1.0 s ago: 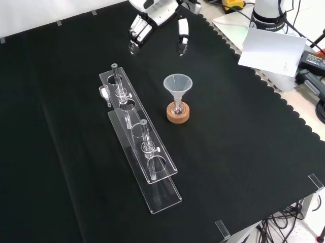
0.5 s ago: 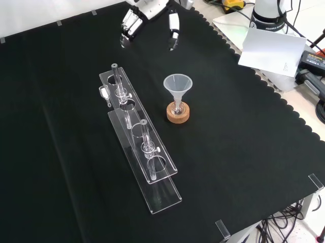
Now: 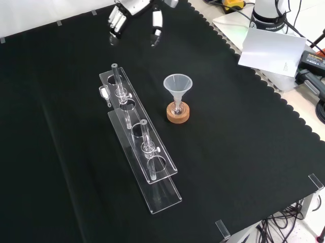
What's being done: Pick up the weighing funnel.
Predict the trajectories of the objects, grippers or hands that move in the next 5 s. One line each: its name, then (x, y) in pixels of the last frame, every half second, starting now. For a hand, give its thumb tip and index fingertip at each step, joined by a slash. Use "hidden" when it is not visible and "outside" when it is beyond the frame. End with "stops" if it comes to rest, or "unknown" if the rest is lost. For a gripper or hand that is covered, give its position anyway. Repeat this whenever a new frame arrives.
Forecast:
white five-fingered robot hand: (153, 46)/(113, 45) (135, 48)/(97, 46) (131, 58)/(94, 58) (128, 69)/(92, 70) (127, 77)/(91, 80) (127, 82)/(90, 86) (125, 84)/(88, 90) (122, 87)/(86, 94) (121, 88)/(86, 95) (120, 88)/(93, 94) (119, 88)/(95, 94)

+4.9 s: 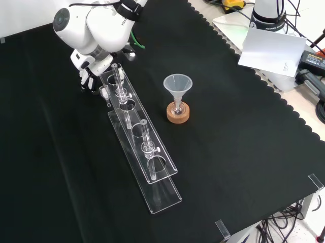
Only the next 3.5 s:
glass weighing funnel with white contents: (105, 95) (105, 95) (105, 95) (105, 94) (106, 92) (106, 85) (107, 75) (108, 66)
white five-fingered robot hand: (119, 88)/(95, 94) (117, 89)/(94, 95) (116, 90)/(95, 97) (115, 89)/(96, 95) (113, 89)/(96, 93) (115, 82)/(97, 85) (117, 75)/(97, 75) (119, 67)/(97, 65)

